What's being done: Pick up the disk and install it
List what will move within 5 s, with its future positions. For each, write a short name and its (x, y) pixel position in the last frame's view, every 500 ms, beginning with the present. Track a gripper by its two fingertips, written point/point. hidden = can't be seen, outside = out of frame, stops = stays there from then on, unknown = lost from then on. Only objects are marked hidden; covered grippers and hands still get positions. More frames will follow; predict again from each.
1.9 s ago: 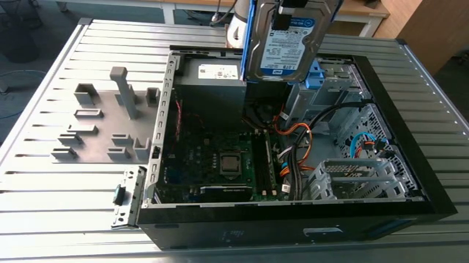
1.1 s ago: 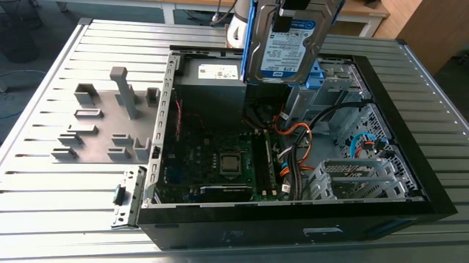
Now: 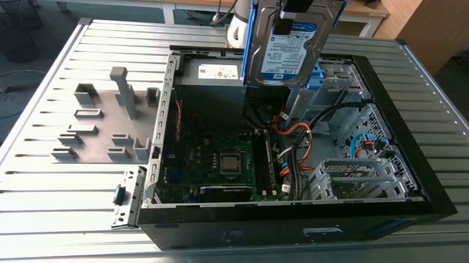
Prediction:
hard disk in blue caddy: (288, 40) (288, 42) (289, 43) (290, 44) (290, 45) (291, 46) (291, 47) (291, 49) (292, 50) stops
gripper: (276, 20)/(279, 32) (276, 21)/(279, 33) (277, 23)/(279, 35) (277, 24)/(280, 36) (277, 25)/(280, 37) (278, 27)/(280, 39) (278, 28)/(281, 40) (278, 29)/(281, 42) (279, 30)/(282, 43) stops

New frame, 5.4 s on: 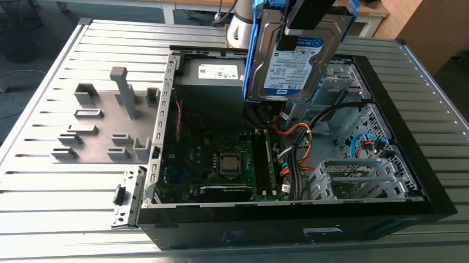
hard disk in blue caddy: (293, 53) (294, 55) (295, 56) (295, 57) (296, 59) (296, 61) (297, 63) (297, 64) (298, 66) stops
gripper: (280, 34)/(283, 47) (280, 36)/(283, 49) (281, 38)/(284, 51) (281, 39)/(284, 53) (282, 41)/(285, 55) (282, 42)/(285, 56) (282, 44)/(286, 58) (283, 45)/(286, 60) (283, 47)/(287, 62) (284, 49)/(287, 64) (284, 51)/(288, 66)

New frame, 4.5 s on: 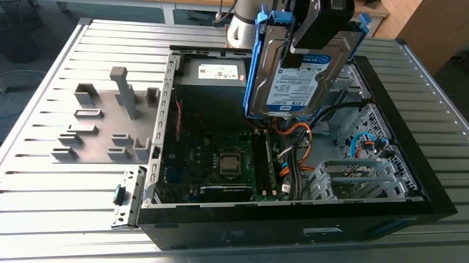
hard disk in blue caddy: (298, 67) (299, 69) (299, 70) (300, 72) (301, 74) (301, 75) (302, 78) (303, 80) (304, 84) (306, 88) (307, 93)
gripper: (284, 49)/(287, 64) (284, 51)/(288, 66) (285, 52)/(288, 67) (285, 54)/(289, 69) (286, 56)/(289, 71) (286, 57)/(290, 73) (287, 60)/(290, 76) (287, 62)/(291, 78) (288, 66)/(292, 82) (290, 71)/(294, 88) (291, 76)/(295, 94)

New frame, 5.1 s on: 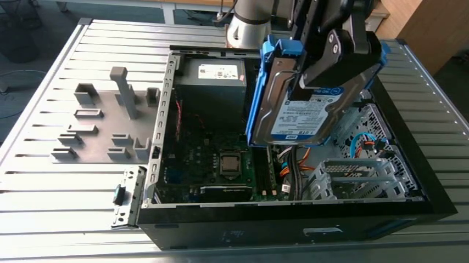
hard disk in blue caddy: (308, 94) (309, 99) (311, 105) (312, 110) (314, 114) (316, 114) (318, 114) (320, 114) (322, 114) (326, 114) (329, 115)
gripper: (291, 77)/(295, 95) (292, 83)/(296, 102) (293, 88)/(298, 108) (295, 93)/(299, 113) (295, 97)/(300, 117) (295, 97)/(300, 118) (297, 97)/(302, 118) (300, 97)/(304, 118) (303, 97)/(308, 118) (306, 97)/(311, 118) (308, 97)/(314, 118)

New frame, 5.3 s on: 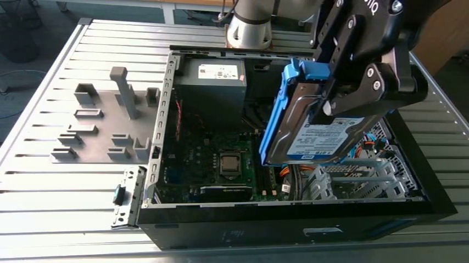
hard disk in blue caddy: (331, 115) (334, 115) (337, 115) (341, 115) (344, 115) (348, 115) (351, 115) (355, 115) (358, 115) (361, 115) (364, 115)
gripper: (310, 97)/(316, 118) (313, 97)/(319, 118) (316, 97)/(322, 118) (318, 98)/(324, 118) (321, 98)/(328, 118) (324, 98)/(331, 118) (327, 98)/(334, 118) (330, 98)/(336, 118) (332, 98)/(339, 119) (335, 98)/(342, 119) (337, 98)/(345, 119)

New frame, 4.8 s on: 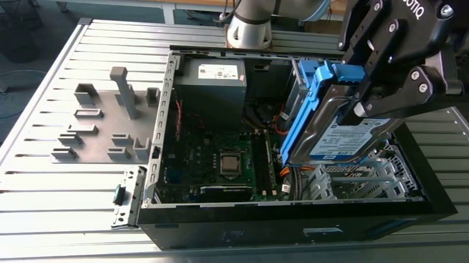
hard disk in blue caddy: (363, 115) (366, 115) (369, 116) (372, 116) (375, 116) (378, 116) (381, 116) (384, 116) (388, 116) (393, 116) (398, 117)
gripper: (336, 98)/(344, 119) (339, 98)/(346, 119) (342, 99)/(350, 119) (345, 99)/(353, 119) (348, 99)/(356, 119) (351, 99)/(359, 119) (354, 99)/(362, 119) (357, 99)/(365, 119) (360, 99)/(369, 120) (365, 100)/(374, 120) (371, 100)/(380, 120)

